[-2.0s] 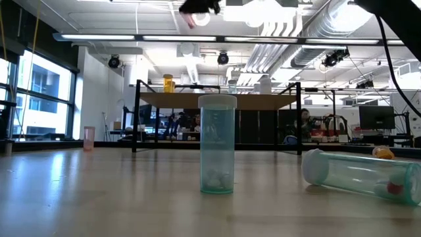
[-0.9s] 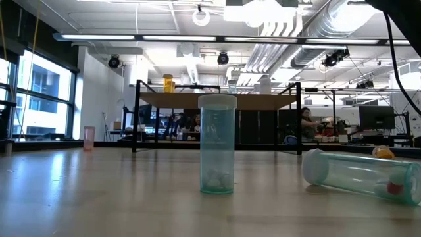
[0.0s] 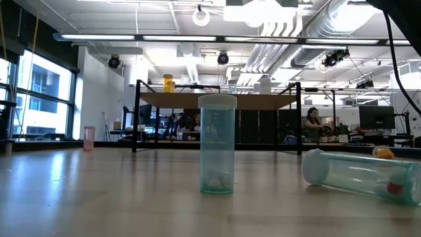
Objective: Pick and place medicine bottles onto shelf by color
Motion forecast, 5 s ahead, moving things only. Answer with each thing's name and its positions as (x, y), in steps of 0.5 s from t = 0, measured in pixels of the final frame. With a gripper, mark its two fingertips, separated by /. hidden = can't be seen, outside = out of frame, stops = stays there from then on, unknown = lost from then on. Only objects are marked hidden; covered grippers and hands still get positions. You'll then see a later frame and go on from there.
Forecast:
small pink pill bottle: hidden hidden hidden hidden (182, 8) (187, 17) (194, 21) (198, 17) stops
robot's left gripper: outside outside outside outside outside (189, 23)/(191, 21) (195, 26)/(197, 24) (199, 20)/(201, 18) stops
robot's right gripper: outside outside outside outside outside outside outside/(201, 9) (199, 2)/(199, 11) (199, 6)/(199, 12) stops

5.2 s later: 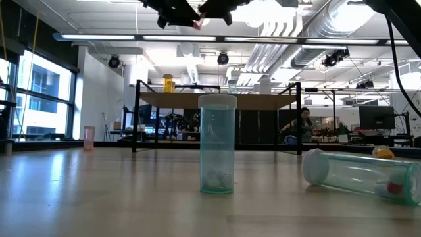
small pink pill bottle: (200, 19) (205, 29) (203, 51) (198, 74) (199, 79) (200, 85) stops
robot's left gripper: (195, 26)/(199, 21) (179, 11)/(183, 6) (170, 2)/outside (170, 4)/outside (170, 5)/(174, 0) stops
robot's right gripper: (200, 11)/(201, 16) (203, 21)/(205, 25) (199, 45)/(201, 48) (195, 68)/(198, 70) (196, 81)/(199, 82) (196, 83)/(199, 85) (195, 85)/(198, 87) (195, 86)/(199, 88) (195, 86)/(200, 88) (194, 74)/(199, 77) (203, 54)/(208, 57)

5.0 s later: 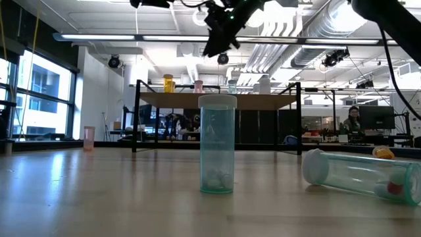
robot's left gripper: (169, 7)/(173, 2) (169, 7)/(173, 2) (168, 8)/(173, 3) (168, 8)/(173, 3) (168, 8)/(173, 3) (168, 8)/(173, 3) (168, 8)/(173, 3) (169, 8)/(173, 3) (169, 8)/(173, 3) (168, 8)/(173, 3) (163, 17)/(167, 14)
robot's right gripper: (203, 54)/(208, 57) (224, 56)/(227, 58) (233, 60)/(234, 63) (232, 70)/(231, 74) (231, 79)/(230, 81) (230, 82)/(230, 84) (230, 82)/(230, 84) (230, 83)/(230, 85) (231, 83)/(231, 85) (230, 80)/(231, 82) (227, 66)/(230, 69)

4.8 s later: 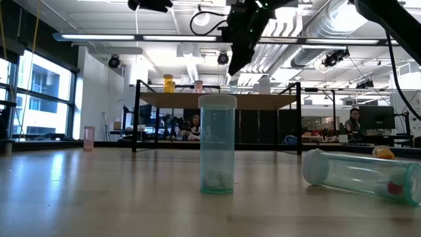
robot's left gripper: (167, 11)/(171, 7) (154, 16)/(158, 13) (139, 14)/(140, 8) (129, 29)/(129, 22) stops
robot's right gripper: (229, 73)/(230, 75) (224, 54)/(227, 58) (220, 41)/(223, 47) (225, 51)/(228, 58) (242, 64)/(244, 71) (298, 47)/(297, 57) (377, 44)/(370, 57) outside outside outside outside

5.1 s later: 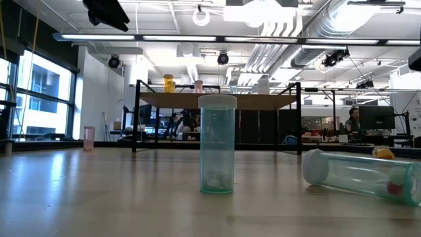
white medicine bottle: hidden hidden hidden (312, 93) (288, 70) (276, 56) (277, 59) (273, 67) (271, 78) (271, 82) (270, 82)
robot's right gripper: outside outside outside (348, 92)/(346, 102) (276, 58)/(282, 66) (275, 47)/(280, 53) (277, 49)/(282, 54) (270, 63)/(275, 66) (267, 75)/(272, 78) stops

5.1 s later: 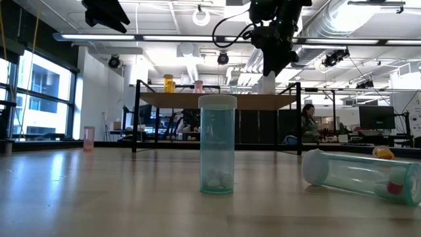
robot's left gripper: (126, 32)/(129, 25) (126, 32)/(129, 25) (114, 41)/(117, 34) (98, 61)/(103, 54) (105, 75)/(111, 67) (91, 99)/(103, 96) (85, 115)/(99, 114) (84, 119)/(99, 119) (81, 128)/(96, 130) (82, 138)/(96, 141) (84, 143)/(95, 146)
robot's right gripper: (265, 77)/(271, 81) (264, 75)/(270, 79) (256, 51)/(262, 56) (252, 32)/(258, 37) stops

